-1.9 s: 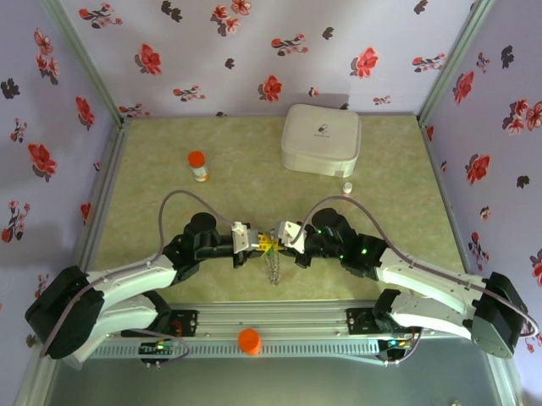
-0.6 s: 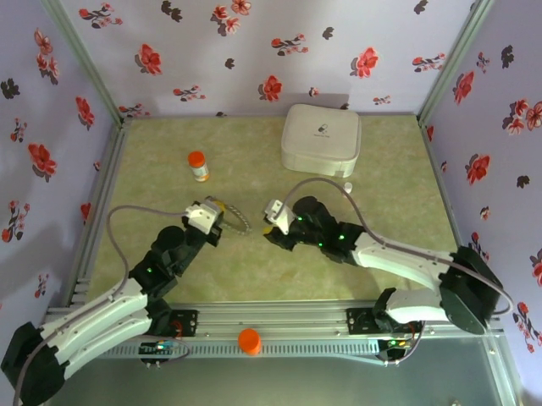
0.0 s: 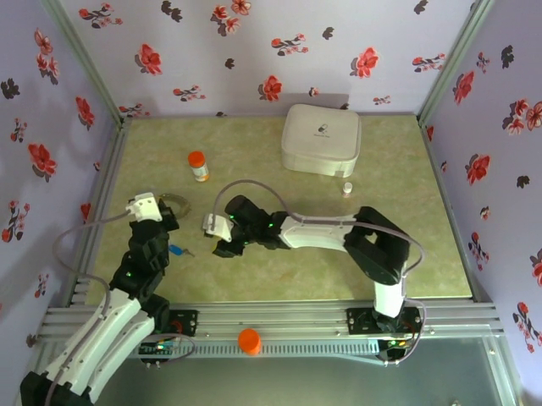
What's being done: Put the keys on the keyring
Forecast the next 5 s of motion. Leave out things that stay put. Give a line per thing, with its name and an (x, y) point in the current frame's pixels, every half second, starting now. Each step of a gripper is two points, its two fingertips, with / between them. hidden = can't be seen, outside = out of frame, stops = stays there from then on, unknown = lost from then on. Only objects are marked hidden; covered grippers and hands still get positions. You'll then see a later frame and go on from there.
large metal keyring: (168, 207) (156, 206) (152, 205) (162, 204) (183, 204) (222, 222) (242, 236) (251, 245) (257, 250) stops
key with green tag: hidden hidden hidden (161, 228) (180, 223) (220, 232) (234, 242) (244, 247) (249, 250) stops
key with blue tag: (180, 251) (180, 251) (180, 251) (201, 262) (239, 270) (274, 267) (283, 262) hidden hidden hidden hidden
robot's left gripper: (154, 197)/(155, 197) (140, 196)/(141, 196) (137, 195)/(137, 195) (141, 194)/(141, 194) (168, 188)/(168, 188) (218, 207)/(218, 207) (240, 222)/(240, 222) (249, 232)/(249, 232) (256, 240)/(257, 241) stops
robot's right gripper: (214, 249)/(216, 239) (188, 260)/(188, 248) (184, 261)/(183, 252) (194, 260)/(194, 260) (242, 267)/(242, 267) (279, 263)/(279, 263) (288, 260)/(288, 260) (282, 248)/(282, 248) (270, 242)/(270, 241) (264, 240)/(264, 240) (264, 238)/(264, 238)

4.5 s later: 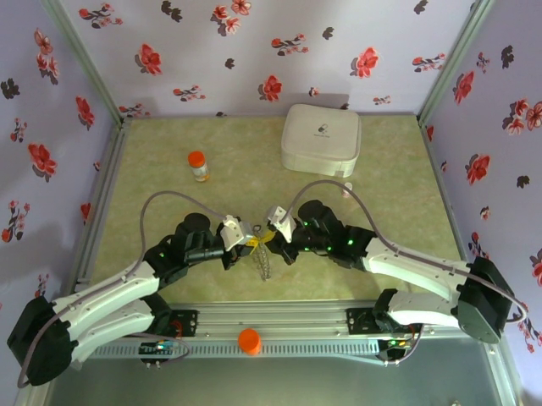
robot's right gripper: (264, 240)/(264, 240) (264, 238)/(264, 238) (264, 236)/(264, 236) (263, 234)/(263, 234) (262, 232)/(262, 232) (261, 232)/(261, 232) (261, 231)/(261, 231) (262, 230)/(262, 230) (269, 224)/(277, 216) (273, 246)/(277, 234) (269, 248)/(273, 237)

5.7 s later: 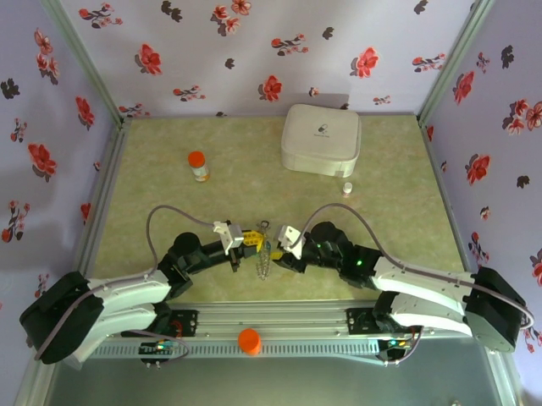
large metal keyring: (263, 251) (264, 251) (263, 251) (268, 253) (271, 254) (274, 255) (276, 256) (275, 259) stops
key with green tag: (258, 251) (260, 253) (256, 254) (258, 256) (261, 257) (263, 258) stops
key with blue tag: (267, 245) (271, 242) (270, 243) (273, 248) (274, 250) (275, 251) (276, 251) (276, 253) stops
robot's left gripper: (264, 238)/(264, 238) (264, 238)/(264, 238) (264, 236)/(264, 236) (267, 236)/(267, 237) (273, 244)/(274, 244) (274, 245)/(274, 246) (275, 245)/(275, 246) (274, 240)/(276, 251) (272, 245)/(273, 252) (273, 249)/(273, 250) (272, 249)/(272, 250)
robot's right gripper: (271, 253)/(275, 242) (271, 243)/(271, 241) (269, 244)/(269, 244) (283, 248)/(287, 239) (278, 250)/(280, 244) (278, 249)/(280, 244) (277, 246)/(279, 241) (279, 247)/(279, 247) (277, 248)/(277, 248) (277, 248)/(277, 248) (283, 253)/(287, 240)

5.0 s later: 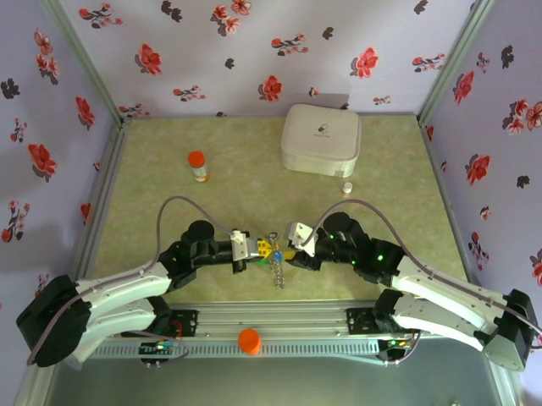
robot's right gripper: (284, 252)/(287, 240) (280, 255)/(283, 244) (281, 253)/(281, 252) (279, 255)/(279, 253) (286, 253)/(287, 245) (279, 252)/(280, 248) (277, 252)/(278, 252) (277, 250)/(277, 250) (277, 252)/(278, 245) (286, 258)/(289, 247) (279, 259)/(282, 249)

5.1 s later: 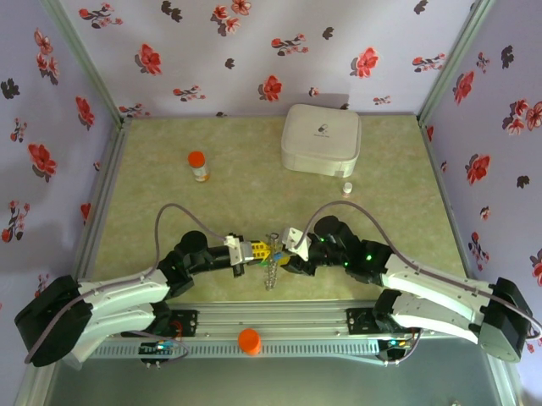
large metal keyring: (272, 262) (273, 263) (273, 262) (279, 260) (278, 262) (275, 264) (278, 263) stops
robot's left gripper: (271, 250)/(271, 251) (271, 251)/(272, 251) (272, 250)/(272, 250) (274, 249)/(274, 249) (275, 252)/(275, 252) (274, 251)/(275, 255) (278, 248)/(278, 251) (278, 251)/(278, 251) stops
robot's right gripper: (279, 260)/(281, 250) (279, 257)/(279, 255) (276, 256)/(277, 254) (285, 257)/(287, 249) (279, 253)/(280, 247) (277, 253)/(277, 252) (281, 251)/(281, 251) stops

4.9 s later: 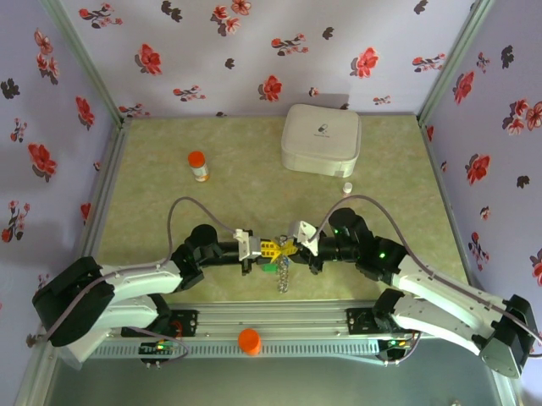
large metal keyring: (283, 264) (279, 256) (274, 248) stops
key with green tag: (271, 267) (269, 261) stops
key with blue tag: (285, 260) (282, 251) (280, 243) (281, 246) (281, 244) (279, 242) stops
robot's left gripper: (282, 251)/(282, 252) (274, 237)/(275, 246) (271, 230)/(272, 241) (274, 237)/(274, 239) stops
robot's right gripper: (284, 250)/(284, 250) (282, 241)/(282, 241) (276, 233)/(276, 233) (276, 236)/(276, 236) (280, 237)/(282, 226) (284, 242)/(287, 232) (284, 240)/(284, 239) (283, 240)/(283, 240) (284, 242)/(285, 235) (278, 239)/(279, 235) (277, 239)/(278, 236)

